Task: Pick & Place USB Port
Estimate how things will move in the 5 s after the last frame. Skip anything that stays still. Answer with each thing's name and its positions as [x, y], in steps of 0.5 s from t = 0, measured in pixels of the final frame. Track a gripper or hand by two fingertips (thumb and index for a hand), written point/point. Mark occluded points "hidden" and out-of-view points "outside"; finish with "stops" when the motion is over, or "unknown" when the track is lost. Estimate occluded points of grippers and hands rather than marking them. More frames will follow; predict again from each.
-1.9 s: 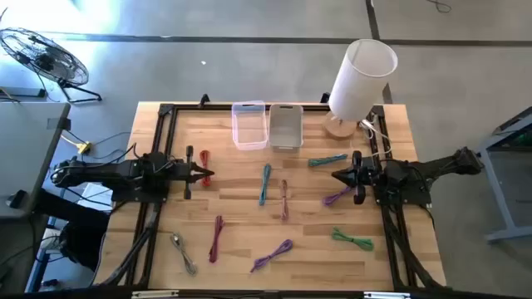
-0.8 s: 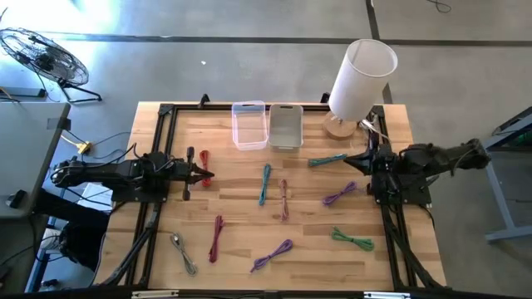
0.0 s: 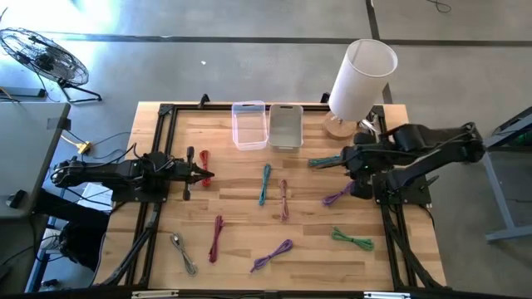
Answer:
purple coiled USB cable: [339, 194] [339, 194] hidden hidden hidden [340, 195] [321, 178] [291, 137] [271, 117] [259, 130] [251, 146]
robot's left gripper: [214, 177]/[214, 177] [214, 178]/[214, 178] [214, 178]/[214, 178] [214, 178]/[214, 178] [214, 178]/[214, 178] [214, 177]/[214, 177] [214, 179]/[214, 179] [212, 176]/[212, 176] [209, 169]/[209, 169] [205, 154]/[205, 163] [219, 145]/[218, 161]
robot's right gripper: [346, 175]/[346, 168] [351, 196]/[349, 184] [346, 201]/[343, 190] [344, 203]/[341, 192] [340, 201]/[337, 191] [338, 191]/[338, 190] [325, 181]/[325, 180] [285, 131]/[286, 130] [267, 125]/[268, 125] [260, 138]/[260, 137] [253, 151]/[253, 149]

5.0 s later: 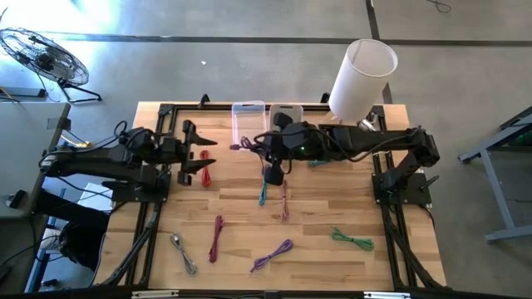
purple coiled USB cable: [251, 146] [252, 158] [253, 160] [254, 162] [254, 162] [254, 162] [253, 162] [250, 159] [239, 146] [229, 133] [234, 118]
robot's left gripper: [219, 145]/[218, 161] [243, 147]/[240, 163] [251, 155]/[246, 172] [249, 157]/[243, 174] [255, 159]/[249, 175] [257, 157]/[251, 174] [257, 157]/[252, 173] [255, 166]/[254, 167] [252, 161]/[252, 162] [239, 135]/[239, 135] [241, 120]/[240, 121]
robot's right gripper: [253, 151]/[253, 149] [253, 160]/[253, 158] [253, 163]/[253, 162] [253, 163]/[253, 162] [252, 164]/[252, 163] [252, 165]/[252, 164] [252, 165]/[252, 164] [252, 165]/[252, 161] [261, 164]/[261, 150] [277, 157]/[279, 142] [282, 158]/[285, 144]

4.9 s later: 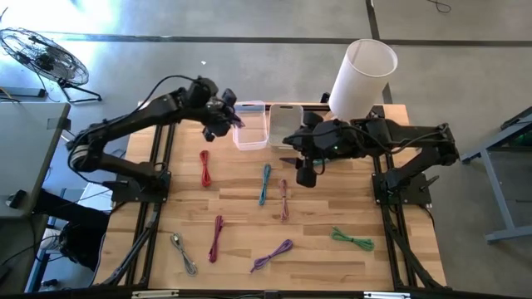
purple coiled USB cable: [232, 118] [244, 116] [245, 119] [247, 120] [250, 123] [251, 125] stops
human hand: outside [208, 296]/[190, 292] [217, 294]/[199, 289] [220, 293]/[204, 288] [220, 290]/[216, 285] [218, 289]/[213, 284] [216, 289]/[211, 284] [215, 292]/[210, 288] outside outside outside
robot's left gripper: [240, 120]/[239, 121] [243, 127]/[243, 127] [248, 128]/[248, 128] [250, 129]/[250, 129] [248, 127]/[246, 128] [250, 121]/[248, 123] [244, 124]/[242, 126] [243, 115]/[235, 121] [248, 122]/[239, 130] [233, 153]/[224, 164] [203, 155]/[201, 169]
robot's right gripper: [282, 158]/[284, 143] [282, 158]/[286, 144] [282, 157]/[286, 143] [282, 155]/[286, 141] [284, 156]/[287, 143] [284, 159]/[287, 146] [284, 162]/[287, 148] [284, 162]/[287, 148] [284, 162]/[286, 148] [290, 174]/[288, 159] [303, 176]/[300, 161]

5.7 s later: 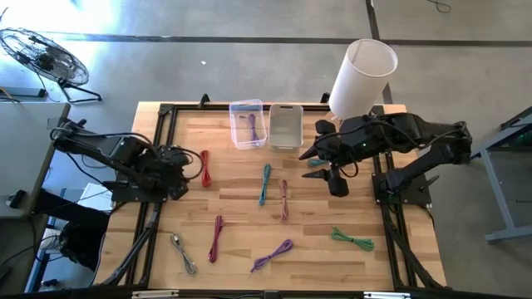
red coiled USB cable: [205, 169] [205, 169] [205, 169] [205, 169] [205, 169] [205, 169] [205, 169] [206, 169] [208, 169] [207, 169] [219, 137]
robot's left gripper: [184, 171]/[189, 181] [186, 165]/[193, 175] [181, 162]/[191, 169] [193, 169]/[204, 175] [194, 173]/[205, 177] [201, 173]/[210, 175] [204, 167]/[212, 169] [202, 169]/[210, 172] [206, 172]/[210, 175] [206, 174]/[207, 174] [218, 138]/[219, 139]
robot's right gripper: [303, 176]/[300, 161] [302, 173]/[300, 157] [304, 163]/[304, 147] [310, 165]/[309, 150] [317, 169]/[316, 154] [319, 173]/[317, 158] [320, 176]/[317, 160] [320, 176]/[318, 161] [321, 176]/[319, 161] [322, 175]/[320, 160] [320, 169]/[319, 154]

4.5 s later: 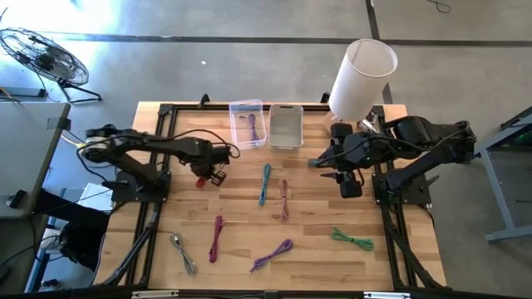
red coiled USB cable: [207, 169] [219, 137] [226, 98] [238, 105] [242, 112] [245, 122] [246, 127] stops
robot's left gripper: [206, 174]/[207, 174] [218, 138]/[219, 139] [227, 106]/[228, 106] [240, 110]/[241, 111] [242, 116]/[243, 116] [241, 117]/[248, 119] [255, 107]/[260, 112] [249, 116]/[250, 127] [246, 135]/[245, 147] stops
robot's right gripper: [322, 175]/[320, 160] [320, 169]/[319, 154] [318, 163]/[319, 148] [318, 163]/[319, 148] [318, 164]/[320, 149] [319, 168]/[320, 153] [336, 173]/[336, 158] [342, 178]/[342, 164] [331, 172]/[333, 159] [328, 174]/[327, 161] [327, 174]/[325, 163]

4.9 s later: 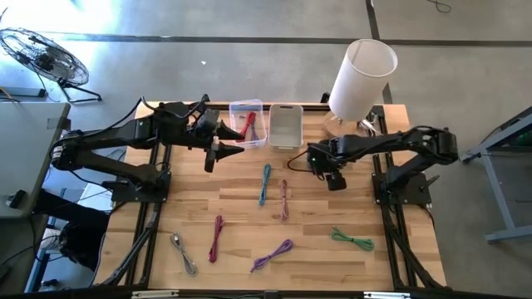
dark teal coiled USB cable: hidden hidden hidden hidden hidden [303, 145] [284, 125] [285, 127] [285, 129] stops
robot's left gripper: [245, 138]/[244, 149] [245, 138]/[244, 149] [245, 139]/[244, 150] [245, 143]/[243, 154] [245, 143]/[243, 155] [244, 142]/[241, 156] [231, 142]/[228, 156] [228, 144]/[225, 158] [227, 146]/[224, 159] [226, 149]/[222, 162] [225, 152]/[220, 165]
robot's right gripper: [328, 175]/[326, 164] [327, 167]/[325, 156] [328, 171]/[326, 160] [327, 164]/[327, 163] [328, 166]/[328, 166] [293, 142]/[293, 141] [280, 122]/[280, 122] [290, 116]/[290, 116] [284, 118]/[291, 115] [265, 140]/[268, 133] [301, 182]/[301, 174]

